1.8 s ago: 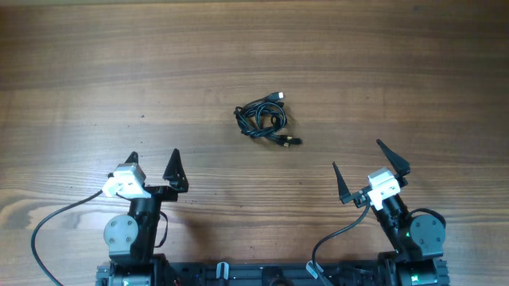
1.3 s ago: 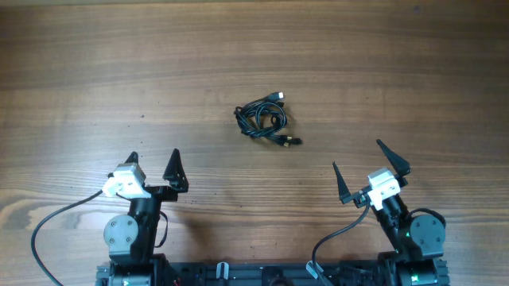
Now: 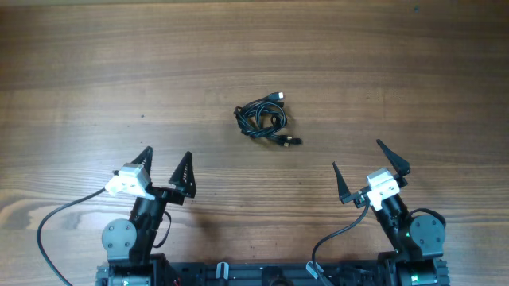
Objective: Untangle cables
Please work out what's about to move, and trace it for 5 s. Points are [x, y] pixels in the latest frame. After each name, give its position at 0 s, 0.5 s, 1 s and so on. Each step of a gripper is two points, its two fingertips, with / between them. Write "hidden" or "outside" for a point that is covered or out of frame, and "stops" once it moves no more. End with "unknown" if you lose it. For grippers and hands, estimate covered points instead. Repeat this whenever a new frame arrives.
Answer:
tangled black cable bundle: [265, 119] [265, 119] [265, 119] [265, 119] [265, 119] [265, 121] [264, 123] [264, 124] [264, 124] [271, 116] [281, 104]
robot's left gripper: [152, 148]/[188, 152] [151, 129]/[187, 125] [168, 99]/[206, 100] [170, 107]/[207, 107] [212, 114]/[240, 110] [223, 124]/[243, 111] [229, 130]/[241, 121] [230, 130]/[240, 123] [234, 130]/[243, 123] [249, 118]/[250, 117] [268, 92]/[269, 91]
robot's right gripper: [335, 163]/[376, 141] [331, 167]/[370, 143] [331, 167]/[370, 140] [325, 132]/[359, 106] [310, 120]/[335, 108] [314, 111]/[336, 111] [315, 111]/[337, 111] [314, 111]/[337, 112] [314, 112]/[336, 113] [314, 108]/[334, 110] [302, 103]/[319, 108]

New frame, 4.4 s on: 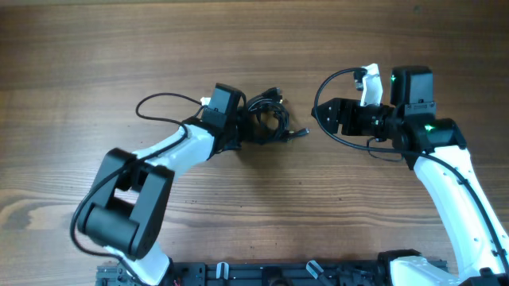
tangled black cable bundle: [269, 118] [279, 106] [289, 95] [296, 79] [303, 76] [305, 86] [302, 90] [300, 103] [299, 109] [294, 105] [287, 99]
robot's left gripper: [249, 127]/[250, 127] [265, 91]/[265, 90] [279, 98]/[280, 98] [289, 90]/[289, 90] [241, 52]/[241, 52] [227, 65]/[227, 65] [241, 115]/[267, 104] [245, 77]/[271, 75] [277, 99]/[291, 102] [293, 106]/[295, 106] [274, 94]/[276, 94]
robot's right gripper: [314, 111]/[336, 113] [304, 103]/[321, 107] [298, 95]/[312, 101] [316, 96]/[318, 97] [323, 103]/[325, 104] [322, 102]/[323, 102] [317, 98]/[318, 98] [318, 109]/[320, 108] [317, 111]/[318, 110] [315, 106]/[321, 102] [311, 91]/[324, 93]

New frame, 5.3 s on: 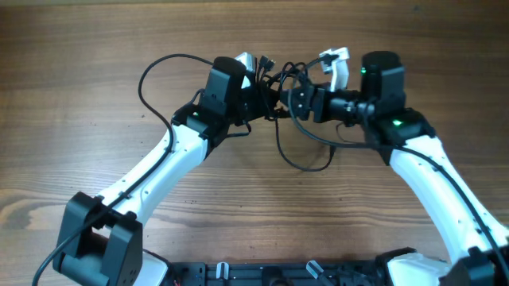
tangled black cable bundle: [288, 98] [292, 101] [309, 102] [300, 99] [301, 97] [301, 101] [289, 99] [292, 101] [292, 101] [291, 100] [298, 105]
robot's left gripper: [276, 96]/[278, 95] [284, 101]/[286, 101] [293, 95]/[294, 95] [276, 89]/[277, 89] [286, 86]/[287, 86] [292, 89]/[293, 89] [269, 87]/[270, 87] [281, 94]/[282, 94] [288, 101]/[289, 101] [275, 92]/[276, 92] [296, 97]/[297, 97]
robot's right gripper: [281, 95]/[296, 94] [280, 82]/[280, 82] [366, 79]/[366, 80] [375, 96]/[377, 97] [348, 85]/[348, 85] [324, 88]/[341, 93] [333, 92]/[348, 95] [302, 99]/[310, 100] [309, 109]/[309, 109] [306, 113]/[312, 114] [321, 99]/[337, 106]

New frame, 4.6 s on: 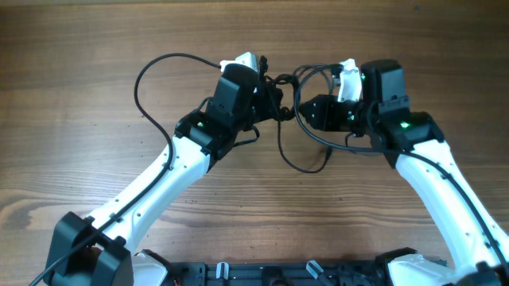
tangled black cable bundle: [290, 99] [300, 106] [309, 114] [318, 121] [312, 116] [306, 111] [290, 102] [285, 99] [281, 96] stops
robot's left gripper: [279, 93]/[280, 93] [303, 98]/[304, 98] [312, 108]/[312, 108] [314, 116]/[314, 116] [311, 108]/[312, 108] [293, 92]/[294, 92] [279, 78]/[280, 78] [269, 72]/[269, 72] [259, 84]/[260, 84] stops
robot's right gripper: [301, 108]/[313, 109] [330, 92]/[345, 100] [346, 79]/[355, 88] [336, 81]/[342, 88] [319, 93]/[319, 93] [318, 87]/[318, 88] [304, 95]/[304, 95] [323, 84]/[338, 100] [311, 101]/[329, 112] [305, 103]/[321, 108] [290, 110]/[298, 112]

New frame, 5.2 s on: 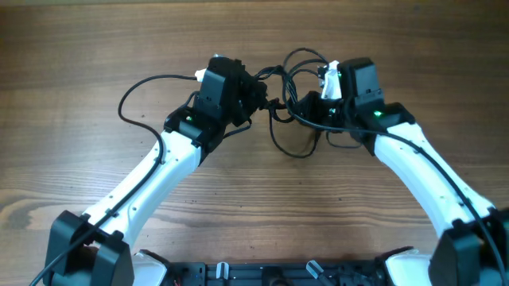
tangled black cable bundle: [282, 95] [282, 87] [282, 102] [249, 114] [278, 106] [289, 104] [286, 106] [280, 108] [274, 110] [282, 114] [292, 116]
robot's left gripper: [263, 87]/[264, 86] [275, 84]/[275, 84] [255, 104]/[256, 103] [220, 106]/[221, 106] [272, 87]/[273, 87] [277, 91]/[278, 91] [270, 97]/[271, 97] [260, 101]/[261, 100] [248, 105]/[249, 105] [261, 98]/[262, 98] [275, 98]/[276, 97]
robot's right gripper: [291, 110]/[294, 111] [287, 98]/[287, 98] [318, 114]/[319, 114] [344, 111]/[344, 111] [320, 97]/[333, 96] [299, 113]/[311, 111] [300, 118]/[300, 118] [341, 113]/[341, 113] [371, 97]/[373, 97] [327, 104]/[342, 100] [286, 106]/[293, 103]

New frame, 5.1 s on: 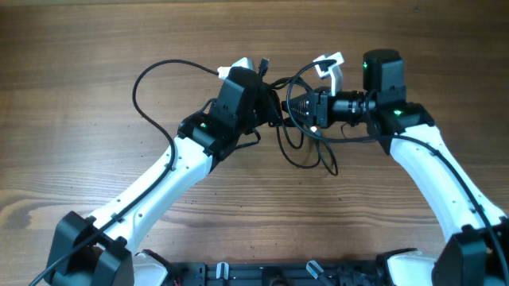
tangled black cable bundle: [292, 116] [292, 116] [294, 111] [314, 95] [319, 97] [302, 125] [289, 144] [287, 149] [285, 148] [280, 141] [273, 122]
robot's left gripper: [275, 98]/[276, 98] [276, 99]/[277, 98] [269, 100]/[270, 100] [270, 96]/[271, 96] [307, 80]/[308, 80] [284, 108]/[285, 108] [271, 118]/[271, 118] [275, 128]/[275, 127] [276, 128]/[276, 128] [273, 122]/[274, 121] [265, 111]/[266, 110]
robot's right gripper: [283, 106]/[290, 103] [273, 102]/[277, 102] [293, 92]/[293, 92] [391, 80]/[391, 80] [377, 83]/[385, 91] [329, 102]/[346, 100] [298, 131]/[304, 116] [282, 139]/[286, 126] [274, 132]/[275, 126] [263, 129]/[267, 120] [268, 101]/[268, 101]

